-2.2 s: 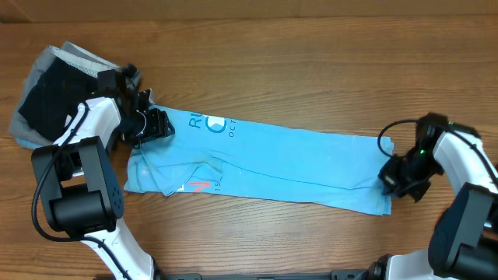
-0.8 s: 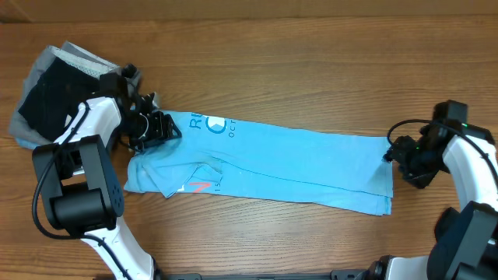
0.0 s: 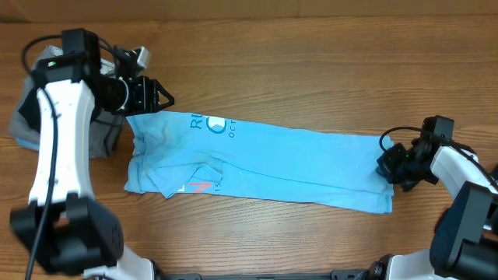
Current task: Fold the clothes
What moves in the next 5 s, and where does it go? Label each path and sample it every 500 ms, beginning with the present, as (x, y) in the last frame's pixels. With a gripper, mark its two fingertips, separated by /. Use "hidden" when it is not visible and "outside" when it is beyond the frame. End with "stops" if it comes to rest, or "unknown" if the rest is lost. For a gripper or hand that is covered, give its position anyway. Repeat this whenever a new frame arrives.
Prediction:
light blue T-shirt: (251, 161) (254, 148) (255, 149) (255, 149) (255, 149) (256, 149) (257, 149) (257, 148) (249, 149) (242, 150) (242, 150)
robot's left gripper: (159, 103)/(173, 101) (153, 107)/(170, 106) (149, 111)/(168, 110) (148, 112)/(168, 111) (148, 112)/(168, 112) (148, 113)/(168, 112) (148, 113)/(168, 113) (148, 113)/(168, 113) (149, 117)/(168, 116) stops
robot's right gripper: (378, 171)/(378, 172) (374, 128)/(375, 129) (390, 115)/(403, 132) (401, 118)/(421, 129) (385, 130)/(400, 138) (373, 137)/(380, 141) (379, 141)/(379, 141) (394, 116)/(394, 116) (341, 125)/(341, 125) (304, 135)/(314, 135) (319, 129)/(330, 132)

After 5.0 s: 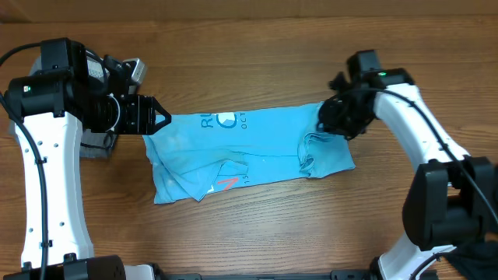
light blue T-shirt: (242, 150) (242, 150) (242, 150) (242, 150) (242, 150) (242, 150) (253, 149) (262, 148) (247, 148) (237, 151) (237, 151)
robot's right gripper: (319, 129)/(330, 132) (323, 133)/(333, 137) (287, 109)/(300, 113) (325, 138)/(339, 148) (340, 131)/(363, 137) (337, 133)/(348, 138) (332, 143)/(333, 144) (360, 126)/(361, 126) (305, 136)/(306, 136) (269, 139)/(272, 138) (273, 134)/(290, 133)

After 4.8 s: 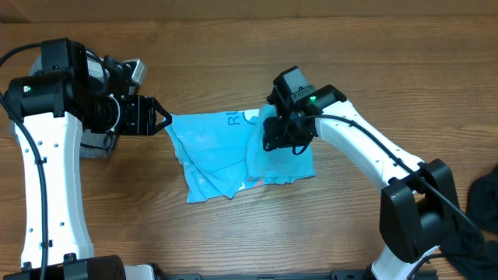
light blue T-shirt: (237, 151) (237, 151) (237, 151) (239, 152) (240, 152) (241, 152) (227, 162) (206, 149) (206, 145) stops
robot's left gripper: (150, 120)/(170, 119) (150, 120)/(170, 119) (153, 134)/(175, 132) (167, 168)/(188, 160) (176, 184)/(196, 171) (201, 169)/(212, 159) (192, 182)/(192, 182) (170, 121)/(171, 121) (212, 165)/(243, 167) (183, 144)/(217, 143) (191, 163)/(201, 163)
robot's right gripper: (265, 144)/(280, 142) (282, 129)/(285, 129) (267, 184)/(274, 185) (274, 167)/(281, 167) (273, 154)/(280, 155) (274, 155)/(281, 157) (285, 160)/(291, 161) (292, 152)/(297, 153) (292, 155)/(299, 156) (279, 145)/(289, 146) (279, 147)/(289, 148)

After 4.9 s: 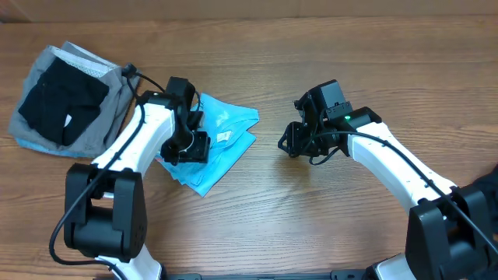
light blue T-shirt: (207, 143) (207, 143) (207, 143) (209, 143) (208, 143) (208, 144) (209, 150) (209, 157) (209, 158) (210, 159) (215, 163)
robot's left gripper: (186, 161)/(205, 161) (202, 180)/(208, 180) (176, 150)/(198, 149) (194, 174)/(195, 174) (195, 178)/(203, 178) (184, 160)/(184, 160) (205, 204)/(205, 204) (182, 164)/(186, 164) (175, 177)/(183, 177) (178, 179)/(187, 178) (179, 171)/(188, 170)
robot's right gripper: (279, 147)/(289, 148) (280, 147)/(289, 148) (280, 148)/(290, 149) (283, 149)/(293, 151) (285, 148)/(295, 149) (285, 149)/(295, 150) (285, 149)/(296, 150) (254, 168)/(269, 168) (207, 197)/(226, 202) (210, 208)/(216, 211) (238, 207)/(239, 208)

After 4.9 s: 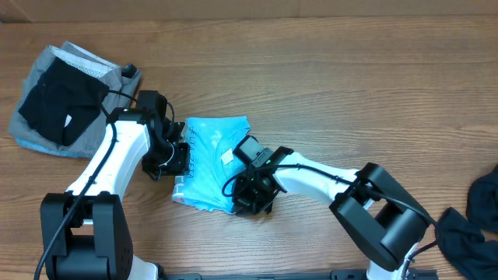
robot's left gripper: (179, 172)/(188, 172) (189, 184)/(195, 184) (189, 186)/(194, 185) (189, 186)/(194, 186) (189, 186)/(194, 186) (189, 186)/(194, 186) (191, 187)/(196, 187) (202, 203)/(209, 202) stops
robot's right gripper: (234, 212)/(237, 213) (248, 202)/(248, 202) (259, 179)/(274, 178) (241, 198)/(256, 201) (239, 197)/(249, 200) (257, 196)/(257, 196) (279, 179)/(291, 177) (249, 195)/(259, 196) (256, 197)/(262, 198) (254, 190)/(263, 193) (249, 190)/(256, 192)

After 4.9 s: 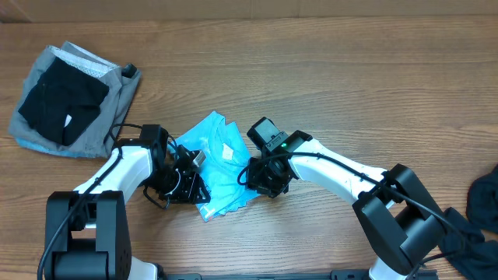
light blue T-shirt: (218, 165) (223, 164) (228, 163) (231, 164) (234, 164) (235, 164) (236, 165) (236, 168) (237, 170) stops
robot's left gripper: (201, 200)/(209, 200) (201, 200)/(209, 200) (200, 200)/(207, 200) (232, 187)/(233, 187) (251, 203)/(251, 203) (250, 204)/(251, 204) (250, 204)/(250, 204) (223, 206)/(234, 208) (221, 211)/(228, 212) (205, 219)/(215, 218) (177, 177)/(202, 172)
robot's right gripper: (247, 189)/(258, 192) (259, 193)/(260, 193) (283, 174)/(284, 174) (285, 172)/(285, 172) (278, 174)/(279, 174) (285, 164)/(286, 164) (302, 139)/(308, 137) (287, 152)/(293, 153) (265, 178)/(272, 180) (277, 198)/(284, 201) (257, 140)/(266, 140)

